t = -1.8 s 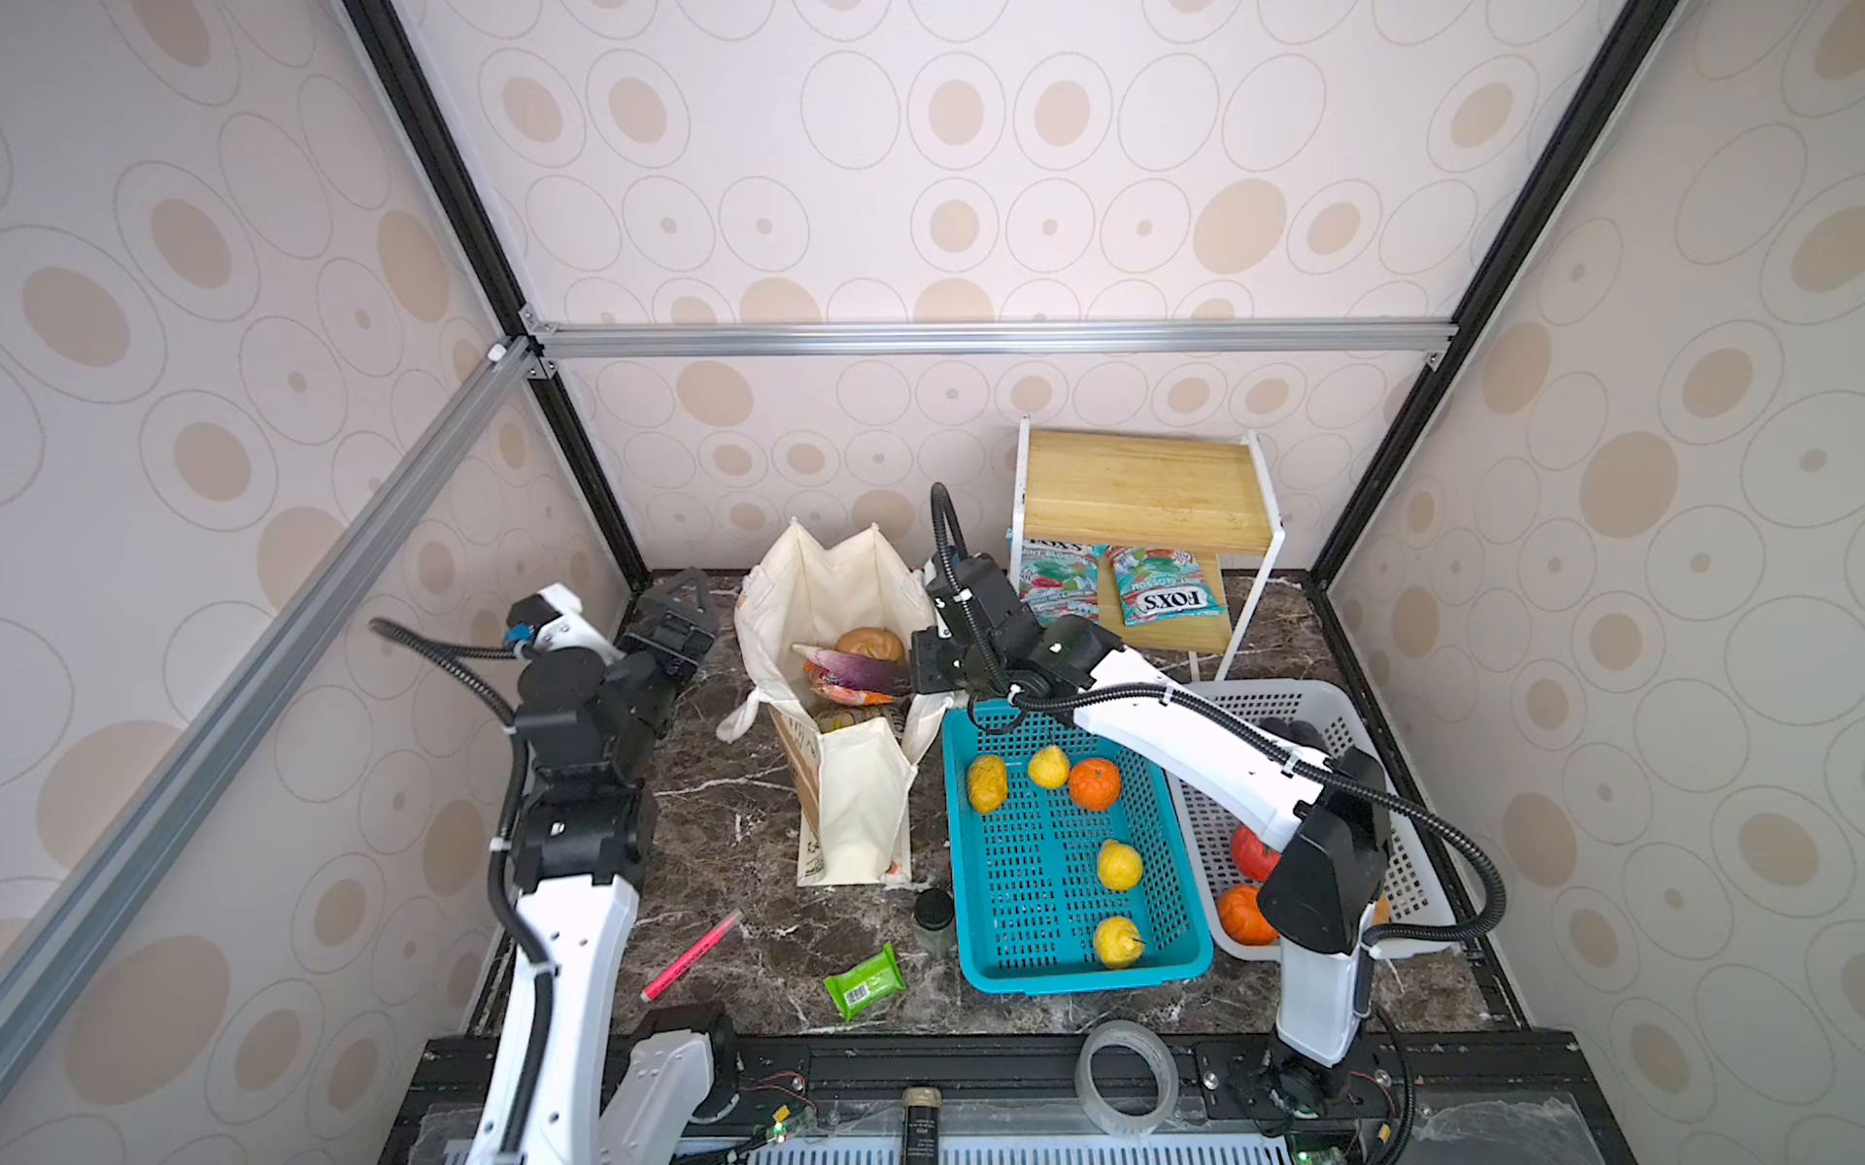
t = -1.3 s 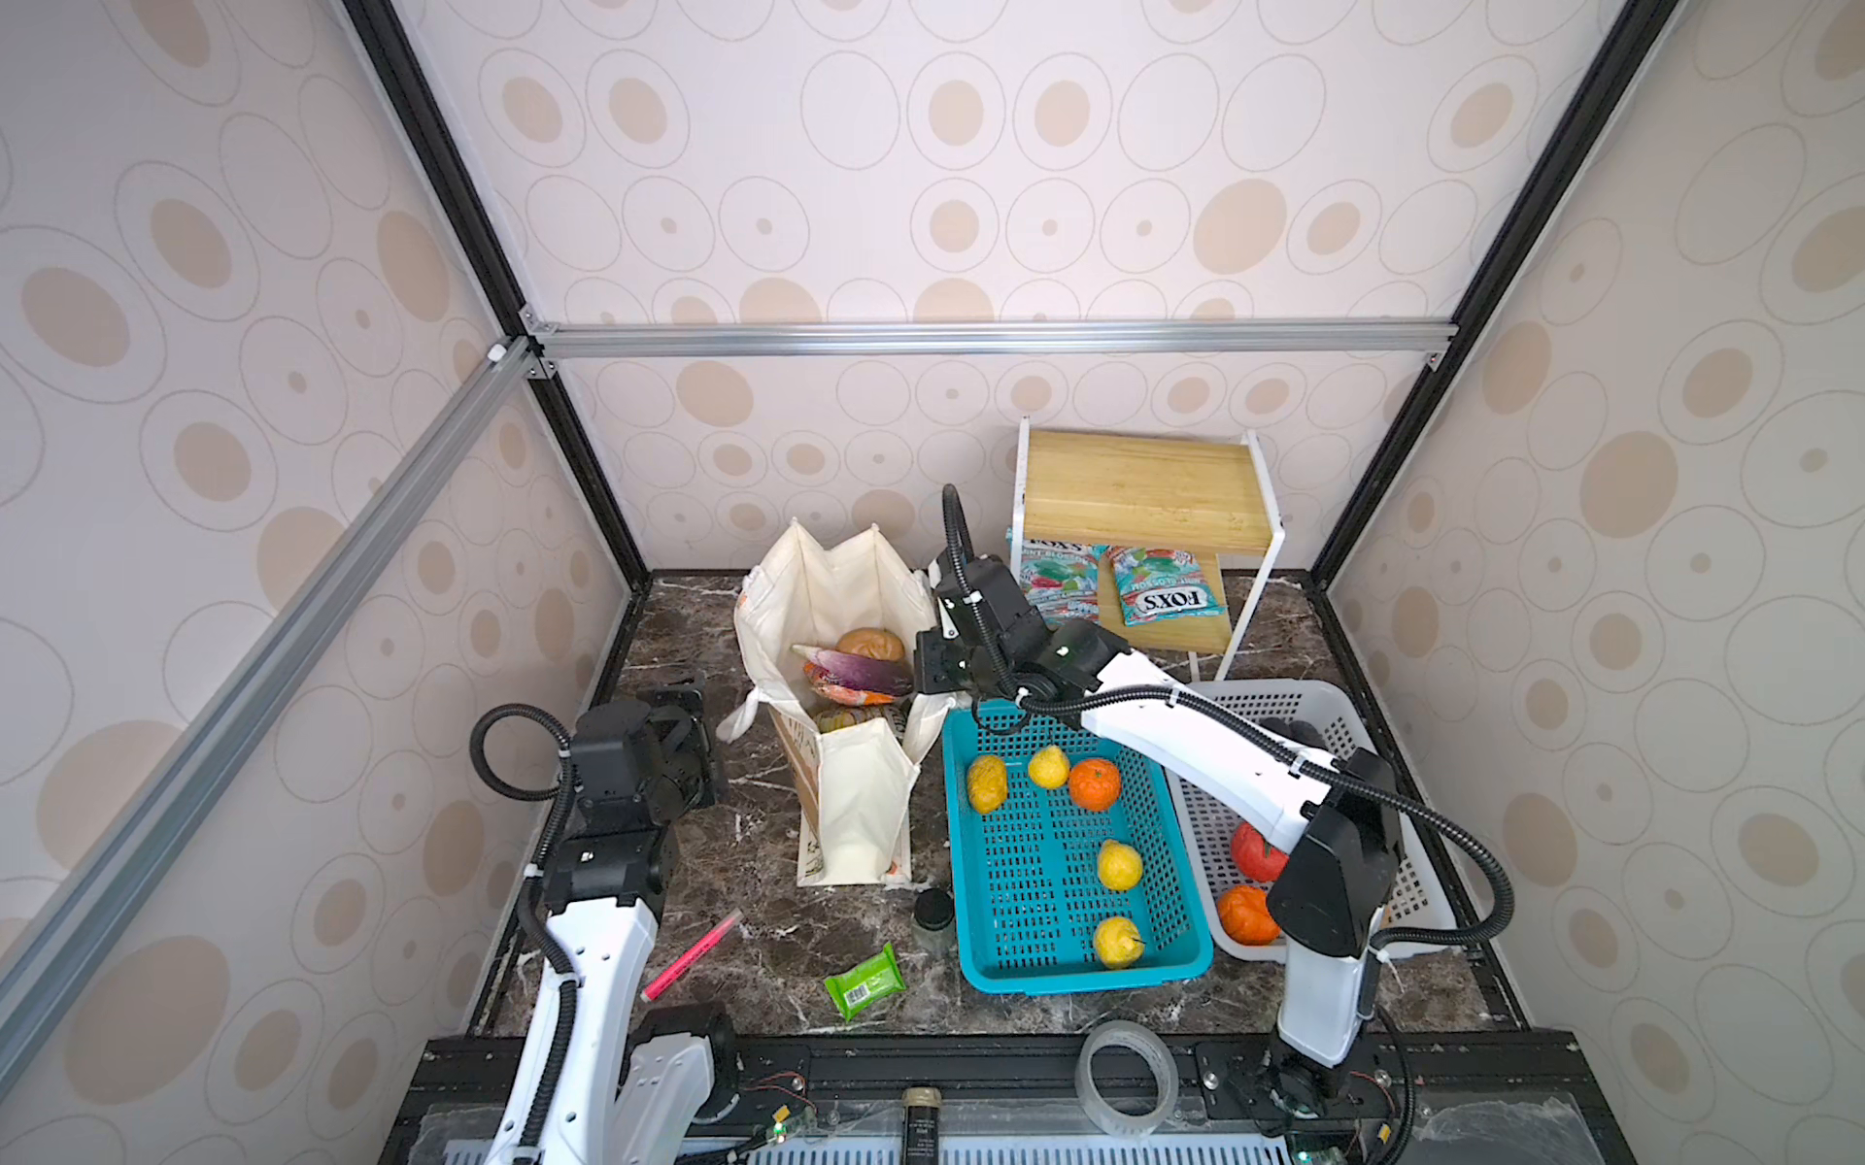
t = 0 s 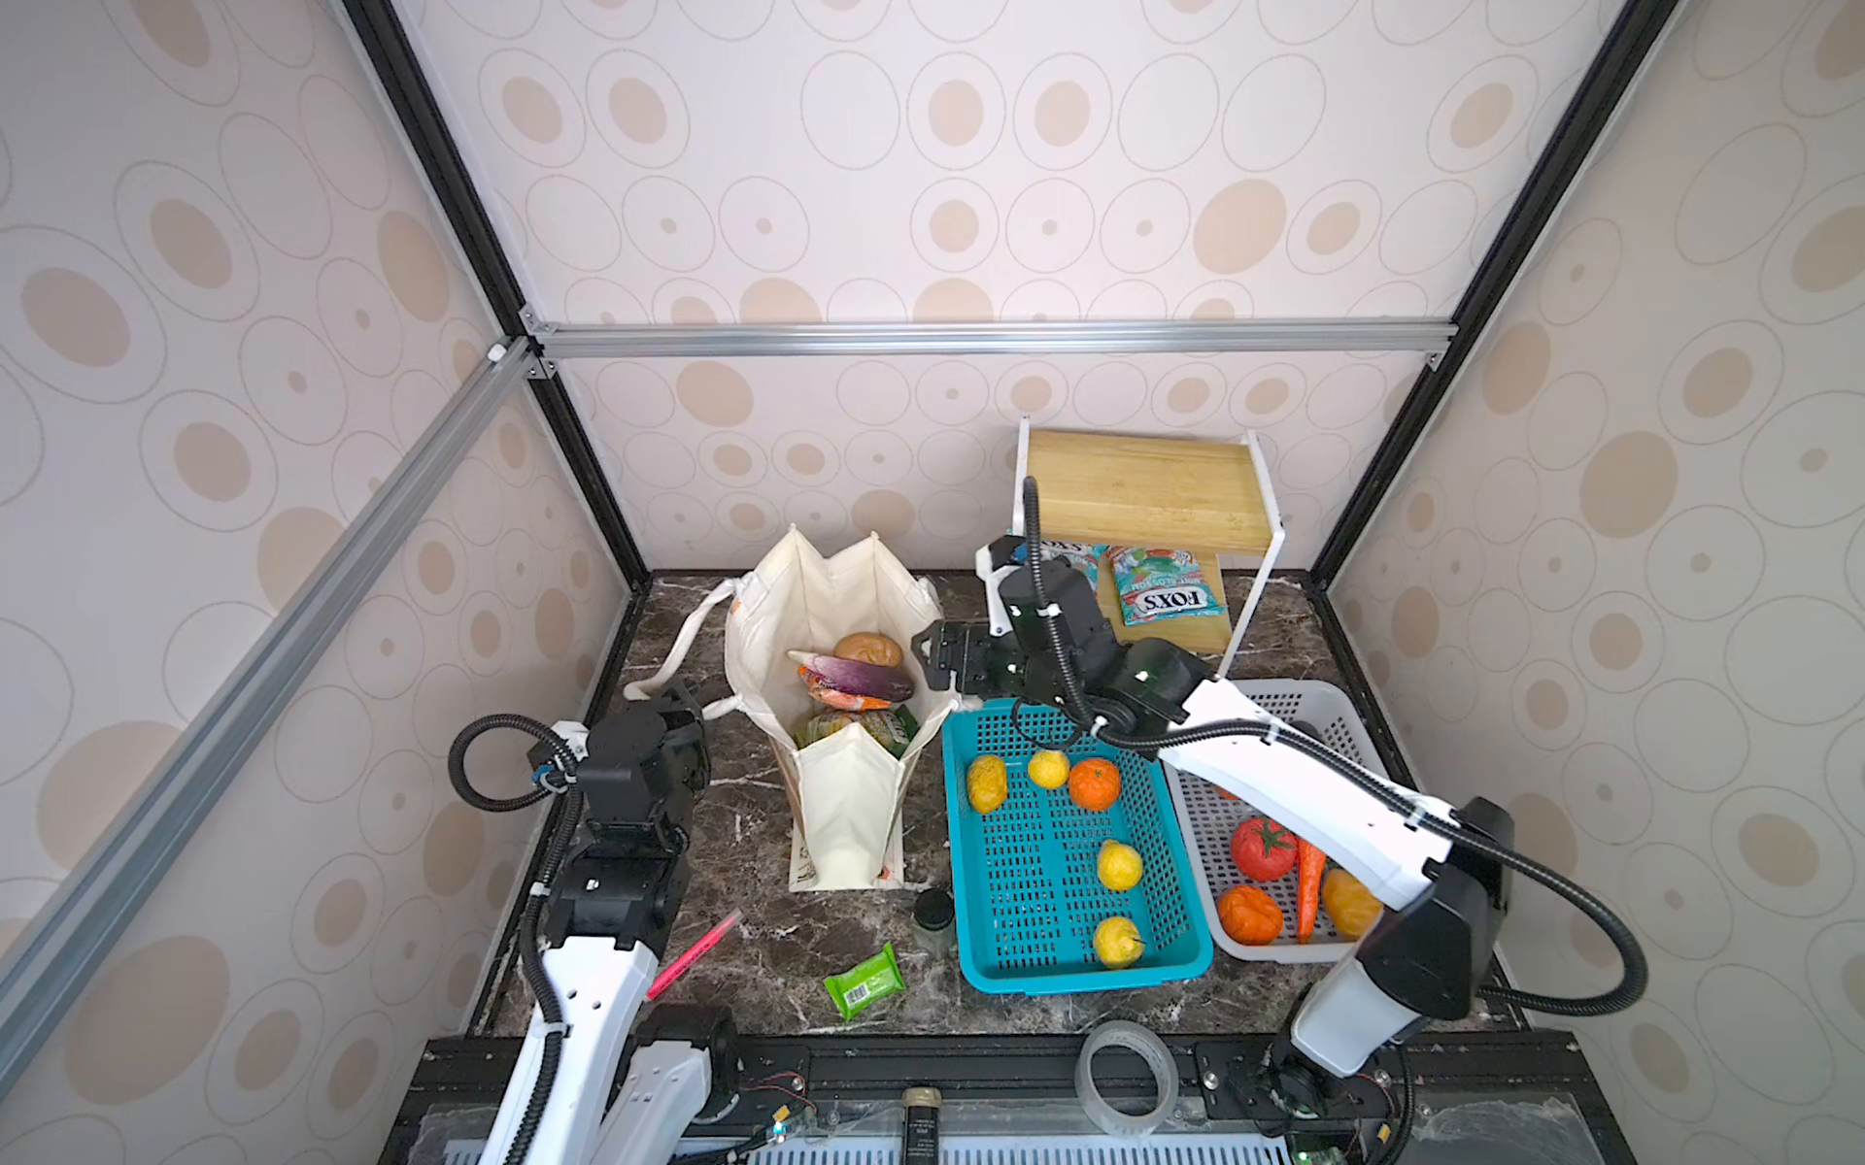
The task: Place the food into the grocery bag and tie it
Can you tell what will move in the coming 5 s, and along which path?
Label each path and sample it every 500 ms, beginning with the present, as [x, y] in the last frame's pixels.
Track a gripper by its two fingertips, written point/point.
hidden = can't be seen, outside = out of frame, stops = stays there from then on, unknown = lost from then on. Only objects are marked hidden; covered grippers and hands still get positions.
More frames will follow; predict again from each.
robot's left gripper: [679, 686]/[678, 684] [671, 695]/[671, 693] [666, 699]/[665, 697] [659, 696]/[658, 693] [648, 680]/[648, 678] [747, 592]/[752, 588] [880, 586]/[899, 583] [882, 602]/[901, 602] [883, 601]/[892, 602] [848, 589]/[900, 593] [808, 584]/[840, 570]
robot's right gripper: [916, 641]/[979, 640] [1029, 665]/[1073, 705] [941, 681]/[964, 721] [911, 678]/[923, 704] [936, 684]/[936, 685] [950, 609]/[952, 609] [898, 640]/[899, 639] [886, 648]/[887, 648] stops

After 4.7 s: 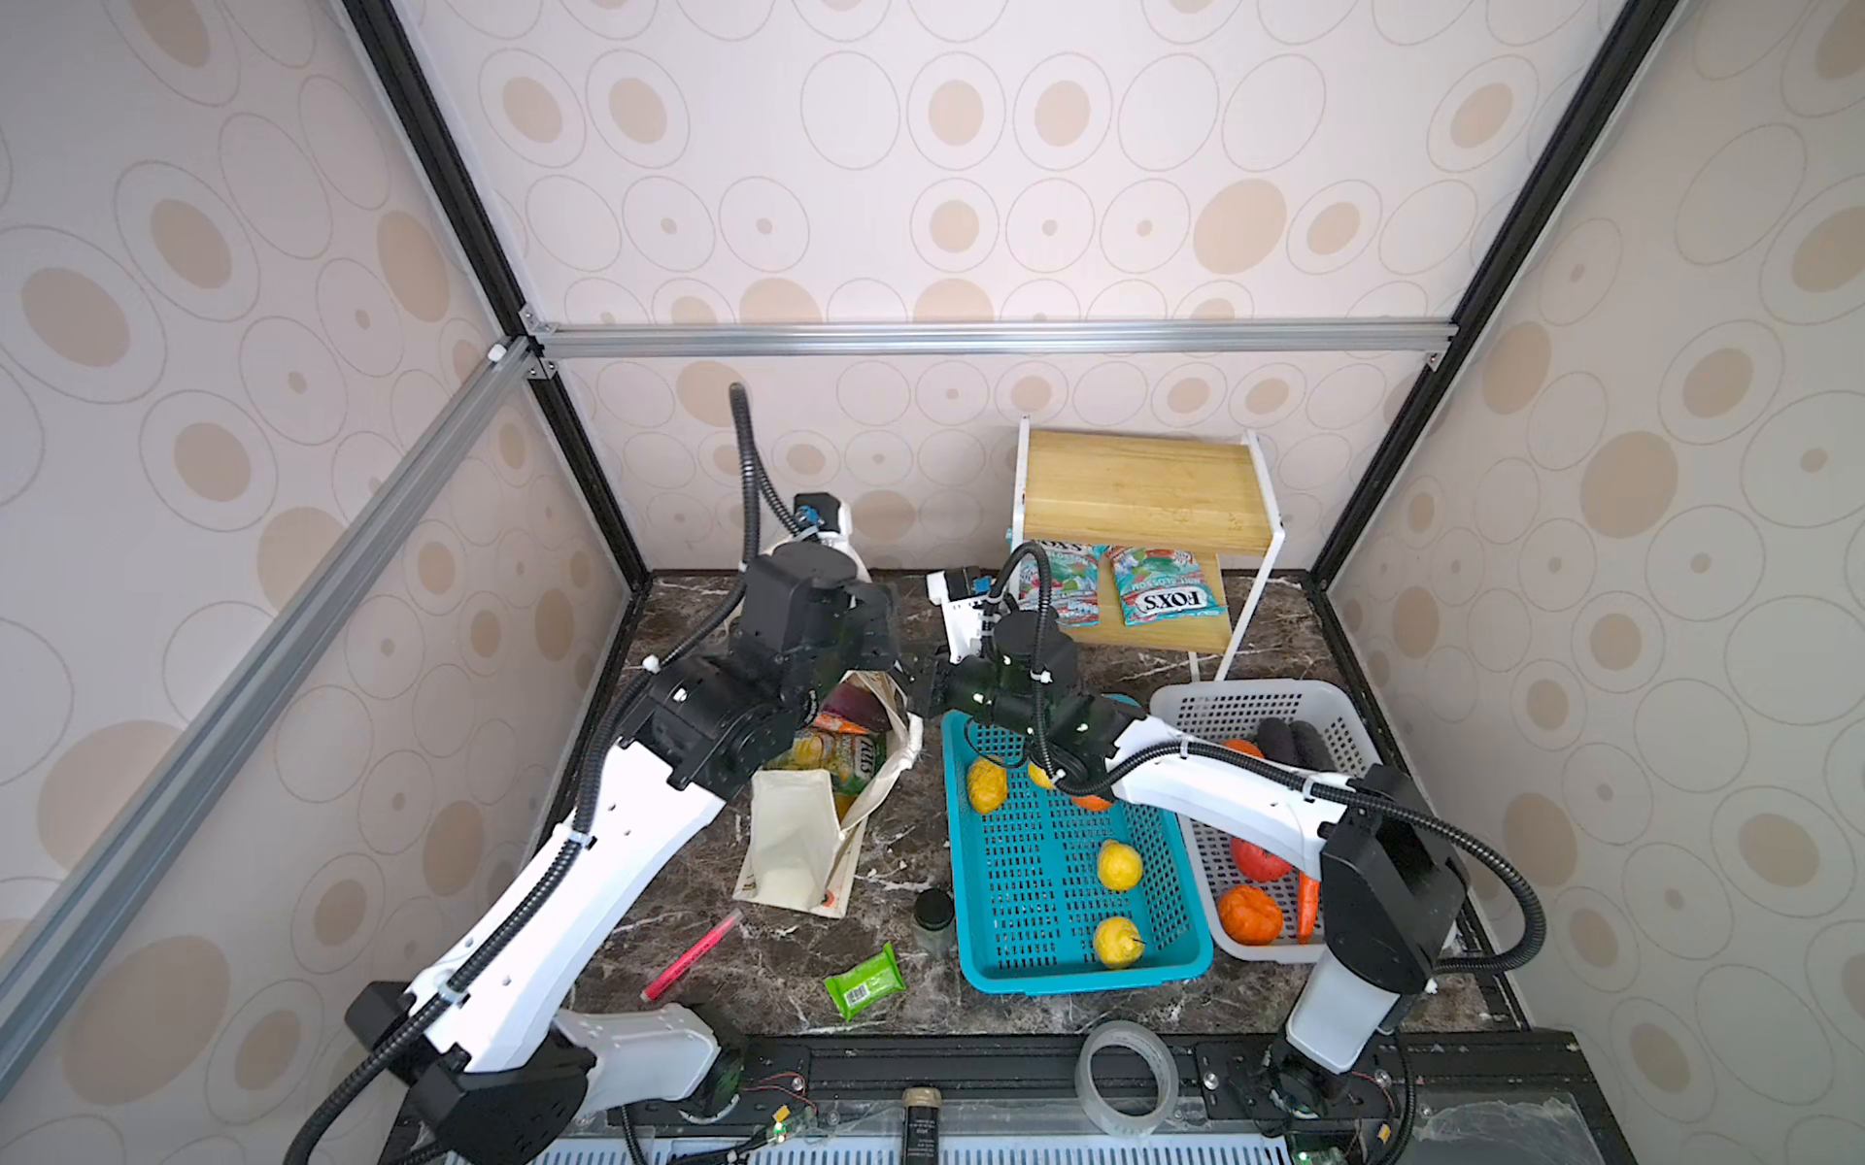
cream floral tote bag: [819, 725] [816, 731] [810, 740] [808, 740] [805, 740] [800, 740] [798, 740] [796, 725] [804, 711] [806, 694] [802, 667]
robot's left gripper: [844, 593]/[894, 590] [819, 582]/[847, 564] [835, 600]/[852, 584] [832, 578]/[833, 577] [831, 574]/[833, 573] [824, 589]/[824, 587] [816, 588]/[817, 587] [717, 568]/[718, 566] [685, 553]/[685, 551] [675, 535]/[675, 533] [657, 529]/[657, 527]
robot's right gripper: [876, 652]/[876, 652] [878, 661]/[879, 661] [862, 678]/[863, 677] [883, 689]/[919, 661] [896, 696]/[919, 674] [832, 700]/[846, 675] [814, 664]/[817, 659] [857, 644]/[858, 643] [915, 602]/[917, 602] [929, 575]/[930, 575] [916, 537]/[917, 536]

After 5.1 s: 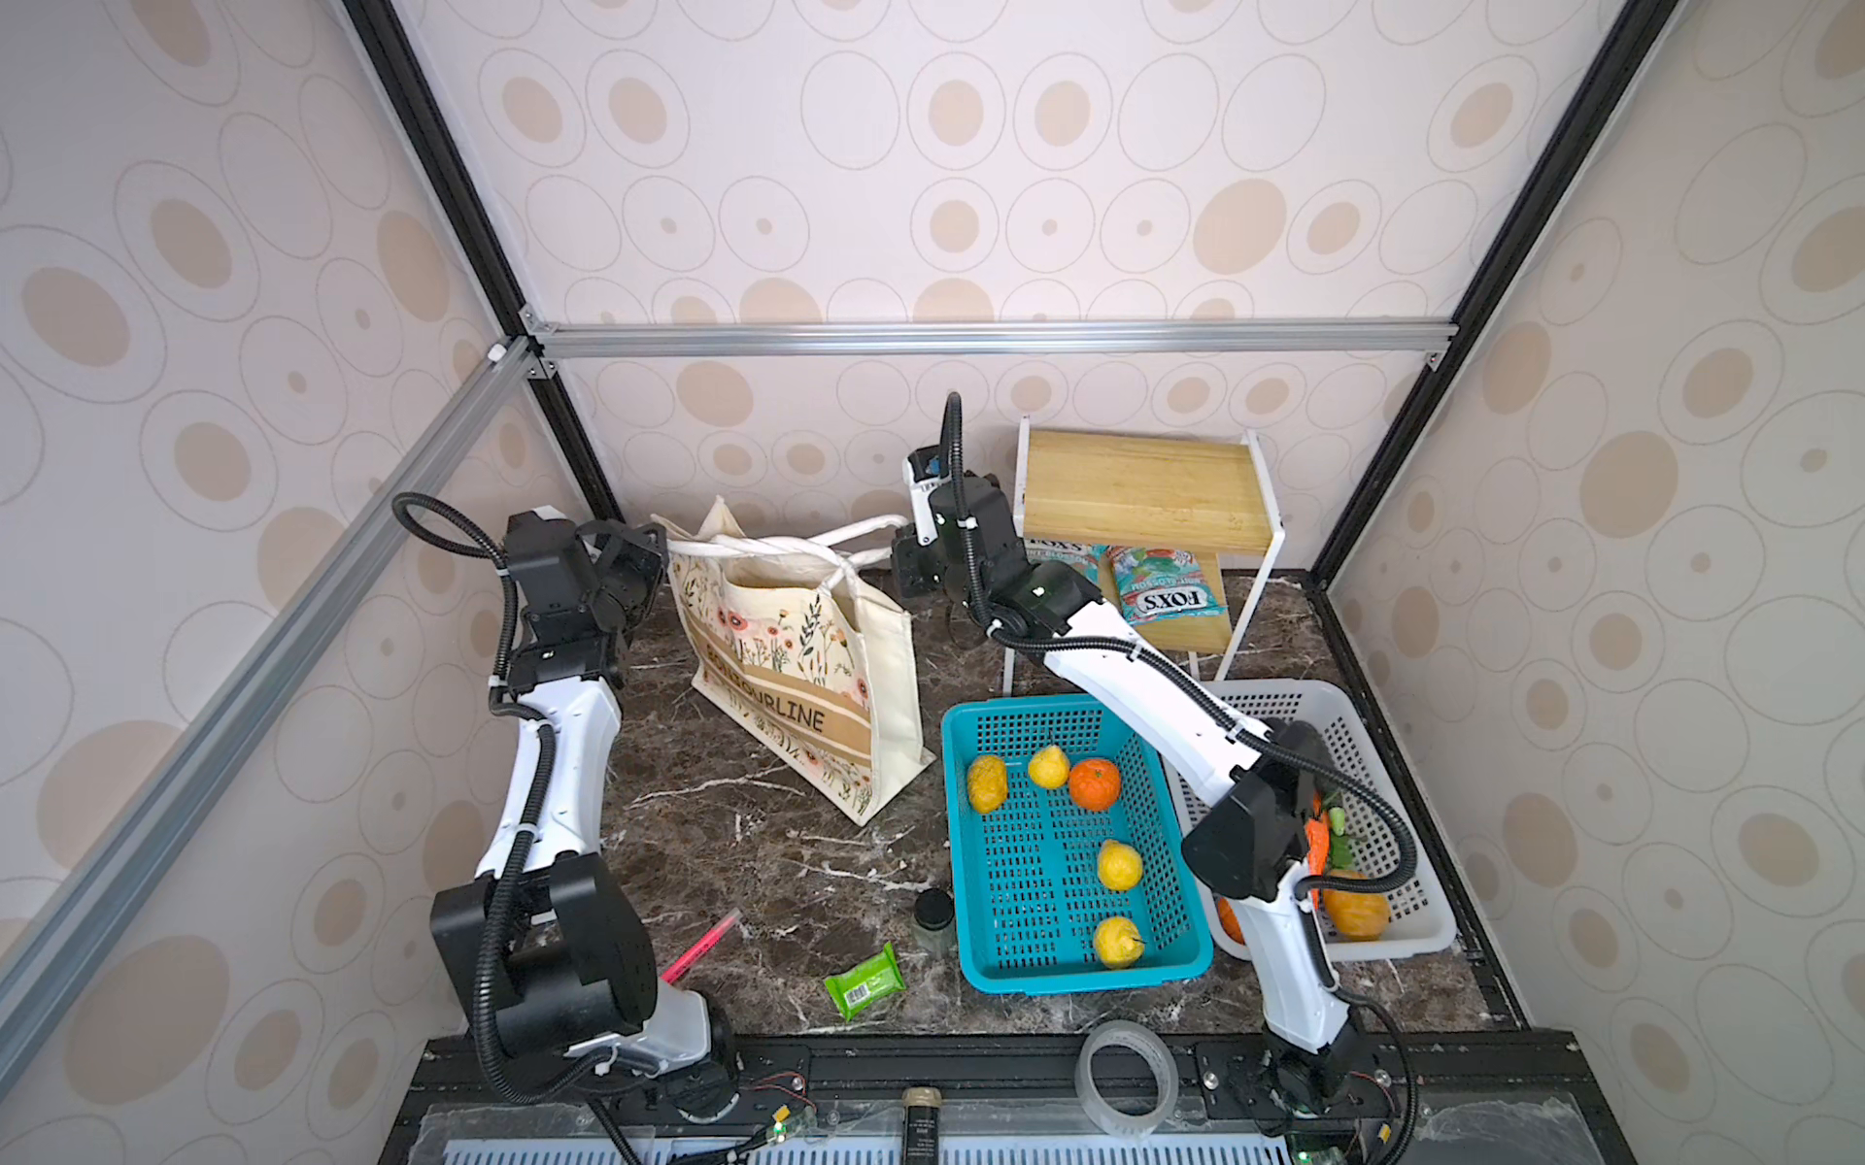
robot's left gripper: [651, 527]/[652, 525] [666, 534]/[667, 533] [653, 554]/[664, 521] [617, 582]/[648, 523] [621, 589]/[667, 538] [642, 689]/[702, 654] [637, 777]/[703, 733] [640, 776]/[710, 743] [650, 742]/[718, 716] [693, 713]/[765, 699] [705, 726]/[777, 720]
robot's right gripper: [907, 528]/[909, 528] [912, 512]/[913, 512] [893, 523]/[922, 510] [904, 507]/[944, 486] [961, 568]/[1004, 547] [1098, 623]/[1181, 609] [1252, 724]/[1332, 742] [1239, 735]/[1314, 754] [1213, 727]/[1285, 740] stops

